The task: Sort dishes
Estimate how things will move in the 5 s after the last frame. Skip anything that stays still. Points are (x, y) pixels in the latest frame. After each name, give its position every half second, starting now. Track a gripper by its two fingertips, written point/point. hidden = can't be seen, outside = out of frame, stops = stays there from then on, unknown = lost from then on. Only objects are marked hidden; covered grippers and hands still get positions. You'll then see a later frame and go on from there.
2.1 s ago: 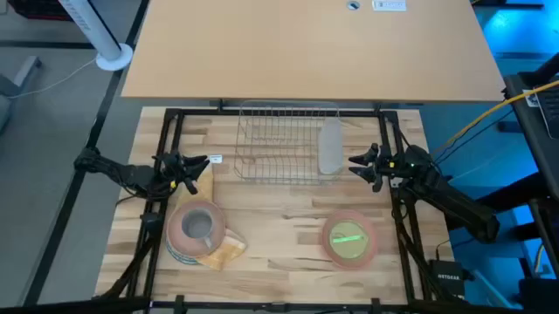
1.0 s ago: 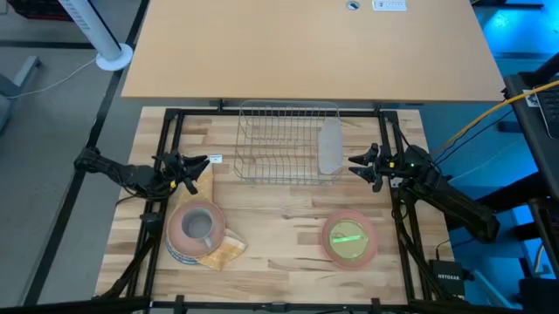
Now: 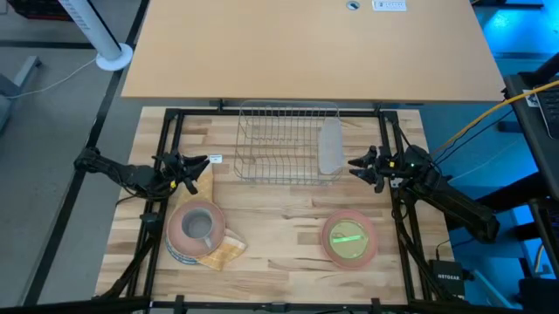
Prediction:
robot's right gripper: (349, 172)/(347, 164) (360, 189)/(353, 185) (375, 177)/(365, 171) (367, 170)/(360, 164) (363, 167)/(356, 161) (359, 190)/(362, 186) (354, 208)/(358, 200) (350, 224)/(354, 214) (351, 225)/(355, 215) (349, 226)/(353, 216) (350, 223)/(351, 221)

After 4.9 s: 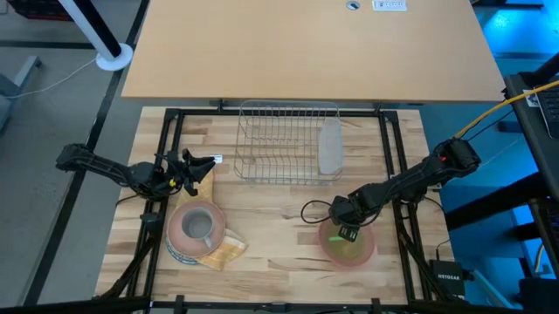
translucent green plate: (346, 239) (344, 238) (338, 239) (333, 233) (326, 221) (310, 202) (294, 183) (293, 178) (290, 177) stops
robot's left gripper: (215, 160)/(215, 163) (215, 160)/(215, 163) (215, 160)/(216, 164) (214, 161)/(215, 165) (214, 162)/(213, 167) (230, 184)/(228, 191) (254, 193)/(254, 200) (263, 195)/(263, 202) (264, 184)/(264, 188) (267, 183)/(267, 186) (272, 187)/(272, 189)
robot's right gripper: (349, 224)/(351, 220) (350, 222)/(350, 222) (344, 220)/(344, 220) (342, 214)/(342, 214) (336, 206)/(336, 206) (320, 183)/(320, 183) (312, 165)/(312, 165) (312, 160)/(312, 160) (310, 163)/(310, 163) stops

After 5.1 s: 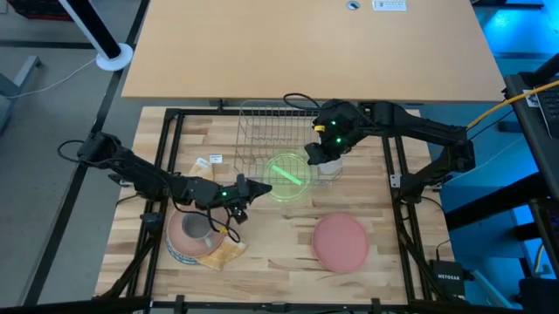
translucent green plate: (288, 176) (287, 175) (283, 168) (278, 157) (272, 145) (264, 129) (256, 132) (254, 136) (253, 139) (253, 143) (253, 145)
robot's left gripper: (272, 188)/(272, 189) (272, 188)/(272, 188) (272, 188)/(272, 189) (270, 185)/(270, 185) (264, 159)/(264, 159) (259, 142)/(259, 142) (253, 141)/(253, 141) (249, 144)/(249, 144) (247, 142)/(249, 142) (246, 141)/(250, 143) (252, 133)/(257, 137)
robot's right gripper: (308, 164)/(308, 164) (305, 162)/(306, 161) (299, 159)/(303, 158) (301, 139)/(305, 138) (302, 111)/(306, 109) (307, 100)/(311, 96) (316, 112)/(319, 107) (316, 112)/(319, 106) (318, 121)/(320, 116) (318, 130)/(321, 124) (320, 131)/(322, 125)

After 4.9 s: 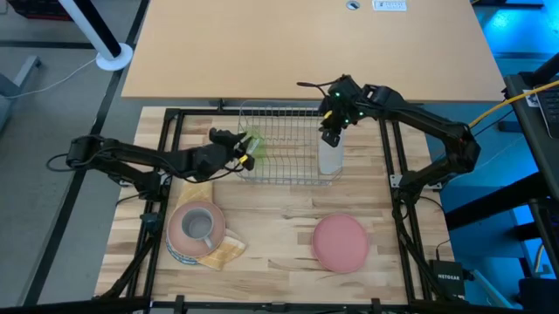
pink plate: (341, 242) (341, 242) (341, 242) (341, 242) (341, 242) (341, 242) (338, 242) (334, 234) (317, 205) (297, 171) (277, 138)
robot's left gripper: (249, 134)/(253, 137) (274, 174)/(275, 181) (310, 211)/(309, 218) (317, 235)/(314, 241) (314, 250)/(310, 254) (318, 246)/(314, 249) (317, 246)/(312, 249) (316, 246)/(316, 247) (322, 243)/(322, 243) (309, 203)/(309, 203) (282, 157)/(282, 157)
robot's right gripper: (319, 131)/(322, 125) (318, 138)/(319, 133) (318, 141)/(318, 136) (319, 143)/(320, 138) (316, 145)/(318, 142) (312, 140)/(314, 138) (312, 140)/(314, 138) (310, 135)/(312, 133) (327, 108)/(326, 102) (372, 88)/(373, 79) (366, 107)/(367, 99)

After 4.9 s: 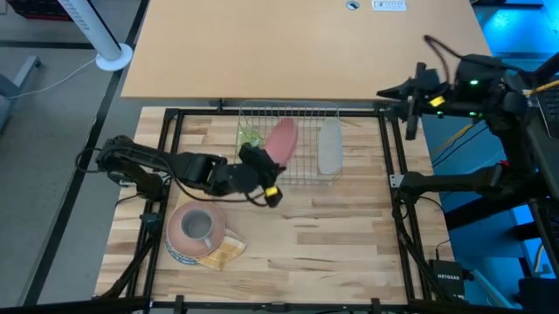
pink plate: (280, 144) (261, 116) (242, 88) (222, 117) (238, 133) (245, 136) (252, 140) (249, 139) (249, 145) (244, 140) (245, 141)
robot's left gripper: (285, 163)/(285, 163) (281, 141)/(281, 141) (240, 105)/(240, 105) (221, 126)/(221, 126) (232, 138)/(232, 138) (247, 144)/(247, 144) (247, 144)/(247, 144) (242, 136)/(244, 136) (242, 137)/(244, 138) (234, 132)/(237, 132) (237, 134)/(241, 137)
robot's right gripper: (371, 102)/(373, 94) (350, 124)/(351, 117) (340, 130)/(341, 123) (333, 131)/(335, 125) (313, 144)/(314, 138) (293, 157)/(294, 151) (291, 163)/(292, 157) (291, 170)/(291, 163) stops

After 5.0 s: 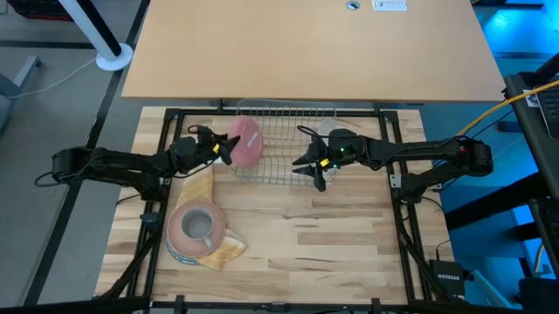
robot's left gripper: (237, 134)/(241, 137) (230, 133)/(237, 139) (220, 133)/(226, 138) (220, 156)/(217, 160) (218, 154)/(215, 160) (218, 155)/(215, 161) (218, 155)/(215, 161) (218, 155)/(215, 162) (219, 159)/(216, 166) (220, 161)/(217, 167) (216, 180)/(210, 188)
robot's right gripper: (292, 171)/(293, 165) (294, 172)/(294, 166) (294, 173)/(294, 166) (292, 179)/(291, 173) (271, 215)/(270, 208) (229, 242)/(230, 234) (218, 240)/(221, 233) (211, 253)/(214, 246) (211, 252)/(215, 246) (210, 247)/(214, 241) (210, 242)/(214, 236)

